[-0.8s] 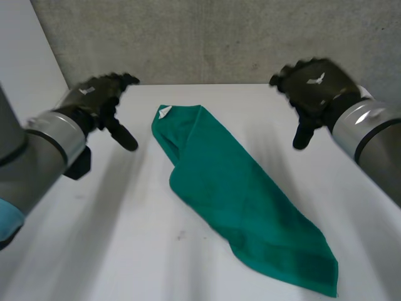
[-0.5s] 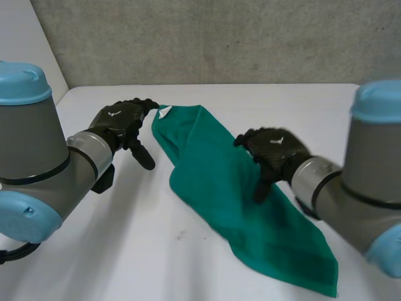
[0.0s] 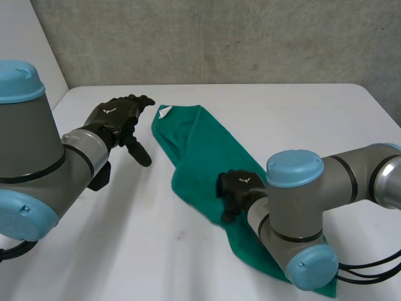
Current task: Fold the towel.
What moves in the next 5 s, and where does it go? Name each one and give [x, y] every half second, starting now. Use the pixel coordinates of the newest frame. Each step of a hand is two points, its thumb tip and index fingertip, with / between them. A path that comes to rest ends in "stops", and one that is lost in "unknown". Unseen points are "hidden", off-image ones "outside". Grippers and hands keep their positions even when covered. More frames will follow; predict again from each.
green towel: [239, 200] [225, 184] [212, 166] [243, 148] [237, 127] [232, 145] [231, 172] [227, 184] [220, 186] [214, 187] [248, 166]
left robot hand: [147, 163]/[153, 103] [158, 167]/[164, 123] [184, 178]/[191, 153] [147, 129]/[152, 117] [181, 158]/[190, 140] [184, 184]/[194, 163] [174, 202]/[182, 181] [155, 210]/[163, 184] [131, 210]/[140, 177] [109, 211]/[119, 171] [120, 218]/[135, 168]
right robot hand: [226, 219]/[219, 194] [217, 144]/[206, 125] [217, 85]/[203, 68] [264, 76]/[255, 61] [249, 42]/[236, 30] [258, 78]/[246, 68] [277, 133]/[268, 125] [282, 170]/[272, 158] [278, 194]/[263, 175] [275, 210]/[257, 189] [300, 134]/[286, 114]

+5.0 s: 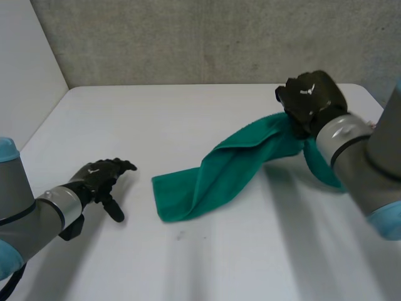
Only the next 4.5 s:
green towel: [248, 166] [271, 155] [260, 192] [250, 215] [252, 193] [209, 121] [193, 119] [209, 154] [216, 159] [222, 163]
left robot hand: [120, 218]/[135, 168] [157, 224]/[169, 192] [141, 192]/[148, 174] [131, 181]/[135, 167] [129, 157]/[133, 144] [111, 122]/[115, 109] [112, 146]/[112, 133] [123, 189]/[123, 168] [121, 204]/[127, 172] [120, 217]/[130, 186]
right robot hand: [300, 134]/[286, 114] [297, 112]/[283, 95] [294, 162]/[283, 146] [285, 200]/[273, 174] [283, 161]/[272, 141] [292, 110]/[282, 97] [291, 150]/[280, 125] [305, 190]/[296, 164] [336, 171]/[330, 158] [343, 172]/[337, 159]

